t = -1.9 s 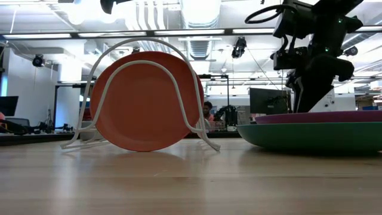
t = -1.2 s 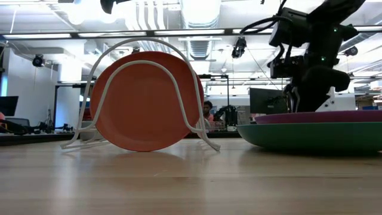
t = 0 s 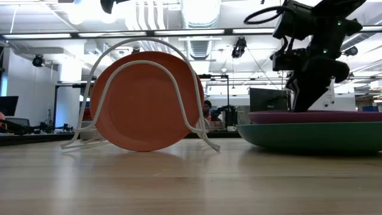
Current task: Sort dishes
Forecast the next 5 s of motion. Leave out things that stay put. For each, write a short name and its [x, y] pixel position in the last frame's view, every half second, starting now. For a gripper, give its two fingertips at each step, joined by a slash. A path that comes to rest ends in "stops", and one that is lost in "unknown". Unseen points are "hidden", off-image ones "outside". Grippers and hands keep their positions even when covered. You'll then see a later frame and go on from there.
purple plate: [322, 121] [316, 108] [286, 74] [254, 46] [232, 22] [219, 28] [211, 37] [204, 44] [200, 50] [194, 59] [188, 67]
robot's left gripper: outside outside outside outside [147, 3]/[147, 3] [144, 11]/[144, 11] [140, 15]/[140, 15] [135, 17]/[135, 17] [132, 19]/[132, 19] stops
robot's right gripper: [295, 117]/[295, 117] [294, 93]/[294, 93] [281, 68]/[281, 68] [262, 45]/[262, 45] [248, 25]/[248, 25] [243, 27]/[243, 27] [238, 32]/[238, 32] [233, 39]/[233, 39] [230, 41]/[230, 41] [226, 50]/[226, 50] [215, 52]/[215, 52]

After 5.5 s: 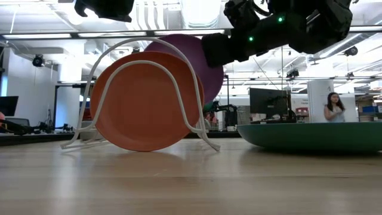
purple plate: [182, 72] [181, 76] [181, 84] [181, 90] [181, 94] [180, 96] [178, 98] [175, 100] [171, 104] [167, 107] [167, 107]
robot's right gripper: [212, 56]/[212, 56] [211, 61]/[211, 61] [211, 69]/[211, 69] [211, 73]/[211, 73] [207, 73]/[208, 73] [207, 74]/[208, 74] [204, 74]/[210, 73] [203, 75]/[212, 72] [199, 73]/[212, 70] [199, 73]/[213, 70] [201, 78]/[214, 75]

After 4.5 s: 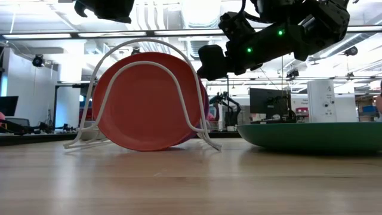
robot's right gripper: [199, 73]/[213, 70] [201, 78]/[214, 75] [209, 82]/[219, 79] [207, 87]/[207, 87] [206, 88]/[206, 88] [204, 88]/[204, 88] [201, 89]/[201, 89] [198, 87]/[198, 87] [217, 94]/[217, 94] [254, 81]/[254, 81] [299, 81]/[299, 81]

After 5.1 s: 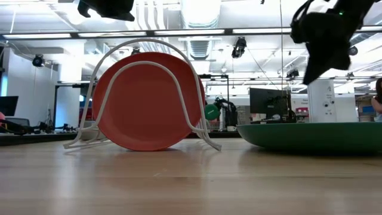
robot's left gripper: [134, 19]/[134, 19] outside outside outside [267, 5]/[267, 5] [292, 47]/[292, 47] [287, 95]/[287, 95] [286, 114]/[286, 114] [285, 127]/[285, 127] [284, 130]/[284, 130] [283, 137]/[283, 137]
robot's right gripper: [307, 84]/[307, 84] [327, 102]/[327, 102] [322, 107]/[322, 107] [326, 111]/[326, 111] [327, 110]/[327, 110] [326, 111]/[326, 111] [332, 123]/[332, 123] [330, 125]/[331, 126] [328, 122]/[330, 125] [326, 117]/[329, 122] [326, 120]/[328, 125]

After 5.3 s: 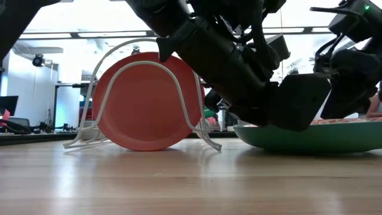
robot's left gripper: [284, 138]/[284, 138] [286, 137]/[286, 137] [291, 133]/[291, 133] [302, 119]/[302, 119] [298, 121]/[298, 121] [289, 134]/[289, 134] [293, 142]/[293, 142] [296, 140]/[296, 140] stops
robot's right gripper: [323, 117]/[324, 123] [324, 125]/[324, 128] [319, 123]/[319, 123] [314, 112]/[314, 112] [318, 114]/[318, 114] [320, 114]/[320, 115] [321, 112]/[323, 118] [322, 112]/[324, 120] [325, 116]/[325, 122] stops

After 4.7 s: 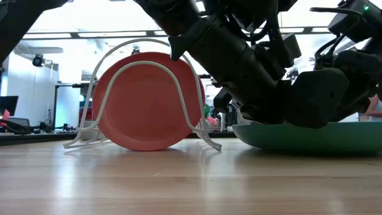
robot's left gripper: [295, 139]/[295, 139] [295, 139]/[295, 139] [294, 139]/[294, 139] [294, 139]/[294, 139] [293, 138]/[293, 138] [298, 128]/[298, 128] [298, 132]/[298, 132] stops
robot's right gripper: [325, 118]/[326, 124] [324, 117]/[325, 124] [323, 117]/[325, 124] [324, 123]/[325, 128] [320, 126]/[320, 127] [315, 116]/[315, 116] [319, 120]/[319, 120] [320, 122]/[320, 122] [320, 122]/[320, 122] [321, 123]/[321, 123] [324, 122]/[324, 125]

